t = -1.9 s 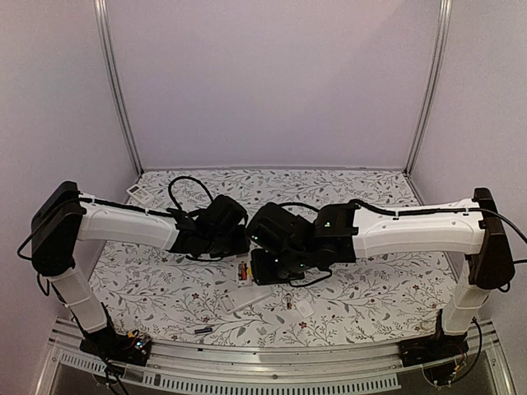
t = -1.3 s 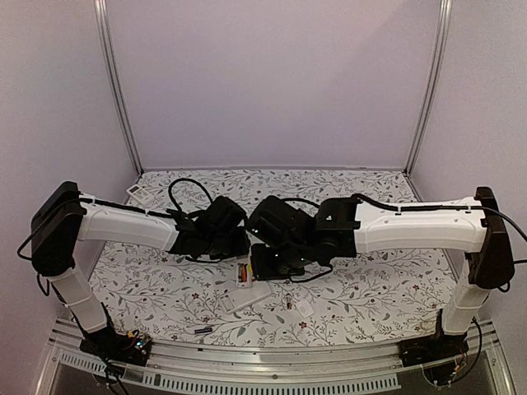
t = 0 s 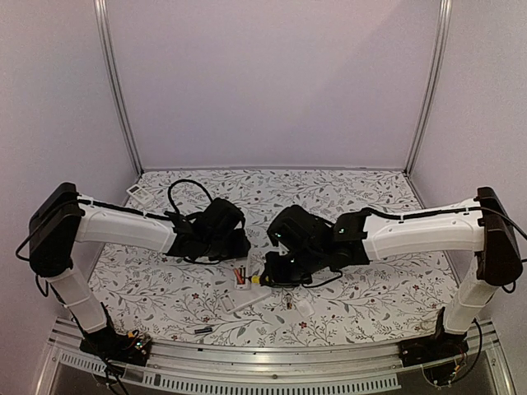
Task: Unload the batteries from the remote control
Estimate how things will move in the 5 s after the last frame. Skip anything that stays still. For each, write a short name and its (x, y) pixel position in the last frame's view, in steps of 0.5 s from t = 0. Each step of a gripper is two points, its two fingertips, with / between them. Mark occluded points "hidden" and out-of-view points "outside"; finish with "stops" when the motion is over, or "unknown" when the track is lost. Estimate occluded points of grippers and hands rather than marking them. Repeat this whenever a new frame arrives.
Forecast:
slim white remote with QR label: (243, 267) (243, 268) (240, 264) (233, 264) (225, 263) stops
yellow screwdriver: (262, 280) (263, 283) (264, 274) (284, 274) (304, 275) (302, 286) (301, 291) stops
red battery: (238, 276) (238, 301) (242, 334) stops
red battery: (243, 276) (259, 277) stops
robot's left gripper: (238, 247)/(248, 245) (239, 249)/(250, 247) (235, 245)/(245, 243) (223, 250)/(233, 249) (218, 246)/(240, 245) (196, 224)/(224, 218) (163, 213)/(191, 203) (138, 206)/(163, 193) (138, 197)/(161, 186) (130, 204)/(151, 192) (134, 203)/(154, 192)
robot's right gripper: (262, 281)/(267, 282) (263, 286)/(267, 286) (263, 276)/(267, 277) (297, 267)/(301, 268) (307, 275)/(311, 276) (308, 285)/(318, 286) (298, 281)/(329, 282) (304, 262)/(335, 264) (301, 257)/(332, 258) (299, 252)/(330, 254) (295, 254)/(326, 256)

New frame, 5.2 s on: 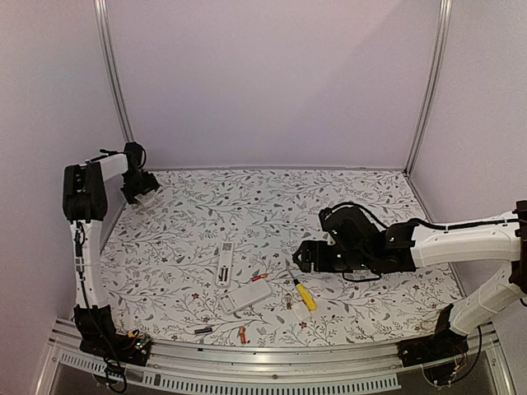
wide white remote with green label: (142, 197) (144, 199) (147, 206) (158, 223) (159, 234) (159, 236) (165, 222) (201, 209) (245, 215) (257, 212) (268, 216)
robot's left gripper: (136, 201)/(154, 191) (137, 202)/(151, 194) (140, 211)/(154, 205) (152, 233)/(168, 228) (151, 247)/(171, 242) (149, 246)/(168, 243) (154, 229)/(170, 224) (194, 217)/(203, 215) (243, 228)/(246, 234) (260, 224)/(260, 232) (257, 219)/(263, 229)
robot's right gripper: (294, 257)/(323, 259) (293, 256)/(322, 258) (294, 254)/(323, 256) (302, 257)/(331, 259) (308, 261)/(335, 264) (313, 260)/(340, 264) (320, 244)/(346, 250) (295, 211)/(313, 214) (241, 214)/(254, 208) (239, 212)/(245, 207) (250, 215)/(255, 209)

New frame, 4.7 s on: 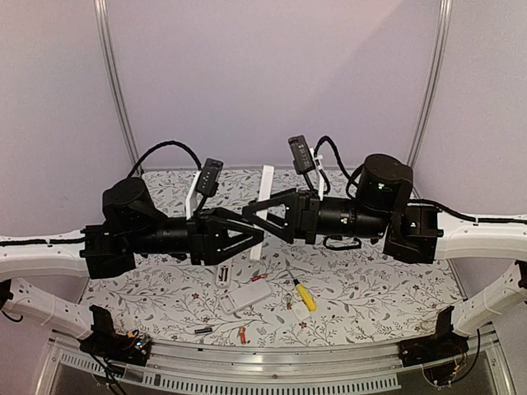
wide white remote with green label: (262, 213) (274, 219) (264, 251) (262, 253) (260, 252) (256, 245) (250, 233) (249, 224) (248, 217) (250, 219) (253, 222)
white battery cover: hidden hidden hidden hidden hidden hidden (264, 254) (266, 245) (267, 238) (269, 240) (273, 241)
robot's left gripper: (262, 225)/(262, 234) (234, 205)/(246, 205) (256, 218)/(274, 213) (249, 232)/(262, 227) (258, 238)/(266, 236) (258, 239)/(262, 238) (227, 212)/(229, 210) (227, 203)/(227, 201) (225, 200)/(225, 198) (227, 203)/(227, 201) (231, 215)/(232, 206)
robot's right gripper: (243, 214)/(249, 209) (257, 220)/(266, 214) (253, 266)/(269, 256) (253, 262)/(270, 253) (250, 264)/(268, 254) (249, 266)/(277, 252) (269, 245)/(294, 249) (263, 233)/(272, 240) (268, 231)/(270, 234) (270, 235)/(272, 238) (274, 233)/(275, 234)

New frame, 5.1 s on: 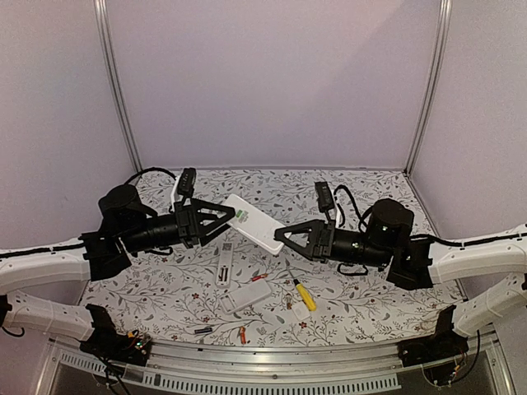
wide white remote with green label: (254, 224) (254, 231) (251, 234) (249, 226) (249, 227) (248, 231) (246, 231) (245, 232) (245, 233) (243, 234) (229, 229)
white battery cover: (275, 241) (277, 244) (276, 247) (277, 236) (276, 238) (276, 242) (275, 241) (272, 242) (271, 243) (273, 244) (291, 244)
robot's left gripper: (233, 220)/(234, 211) (240, 229)/(241, 223) (241, 226)/(241, 224) (237, 219)/(237, 218) (237, 221)/(237, 219) (237, 222)/(237, 221) (236, 224)/(236, 223) (235, 227)/(236, 225) (237, 229)/(238, 227) (235, 229)/(236, 227) (219, 220)/(219, 218)
robot's right gripper: (277, 233)/(278, 234) (280, 238)/(280, 239) (277, 239)/(278, 241) (271, 242)/(276, 248) (267, 236)/(270, 240) (271, 239)/(272, 241) (278, 241)/(280, 244) (280, 243)/(281, 245) (276, 243)/(278, 245) (275, 243)/(276, 244) (288, 241)/(289, 242)

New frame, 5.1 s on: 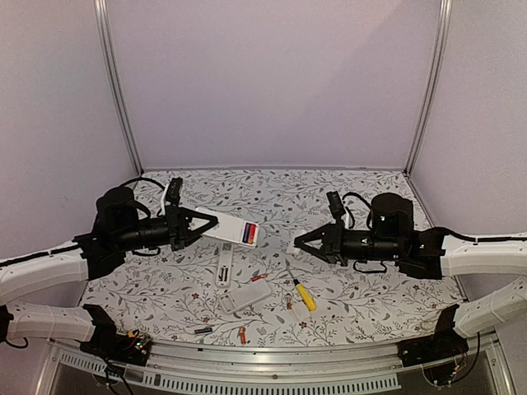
wide white remote with green label: (225, 227) (224, 247) (224, 267) (224, 287) (225, 304) (228, 305) (234, 303) (224, 303) (215, 296) (211, 289) (211, 293)
plain white remote: (245, 296) (245, 296) (245, 296) (245, 296) (245, 296) (245, 296) (245, 296) (245, 294) (245, 289) (246, 283) (247, 281)
white battery cover: (296, 244) (303, 257) (311, 269) hidden hidden hidden hidden hidden hidden hidden hidden
robot's left gripper: (215, 222)/(216, 220) (210, 246)/(211, 244) (215, 266)/(217, 264) (220, 287)/(221, 286) (220, 300)/(222, 298) (221, 303)/(223, 301) (230, 298)/(232, 296) (218, 297)/(221, 295) (210, 291)/(212, 290) (206, 281)/(209, 279) (206, 291)/(208, 290)
robot's right gripper: (297, 241)/(297, 242) (321, 262)/(322, 263) (318, 266)/(328, 268) (314, 271)/(329, 271) (305, 295)/(319, 293) (303, 297)/(315, 295) (304, 298)/(313, 296) (307, 295)/(313, 294) (308, 295)/(313, 295) (308, 295)/(312, 294) (305, 290)/(310, 289)

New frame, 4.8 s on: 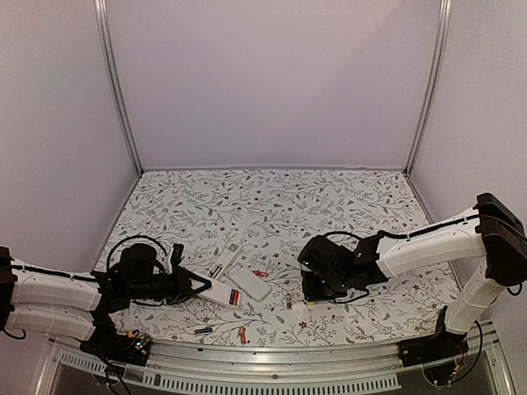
wide white remote with green label: (211, 290) (212, 301) stops
yellow screwdriver: (306, 285) (302, 279) (300, 276) (291, 270) (262, 272) (258, 274) (256, 273) (254, 263) (252, 245) (249, 236) (248, 234)
robot's left gripper: (208, 286)/(210, 285) (200, 303)/(209, 296) (187, 294)/(209, 282) (198, 257)/(218, 245) (234, 254)/(246, 242) (237, 255)/(244, 248) (242, 250)/(243, 249) (236, 236)/(236, 236) (229, 219)/(229, 219) (223, 211)/(223, 211) (221, 210)/(221, 210)
robot's right gripper: (306, 292)/(311, 291) (302, 288)/(307, 288) (301, 285)/(306, 285) (294, 282)/(299, 280) (268, 283)/(272, 281) (265, 286)/(269, 283) (263, 287)/(267, 283) (274, 263)/(301, 257) (270, 236)/(288, 244) (258, 232)/(268, 240) (252, 236)/(258, 241)

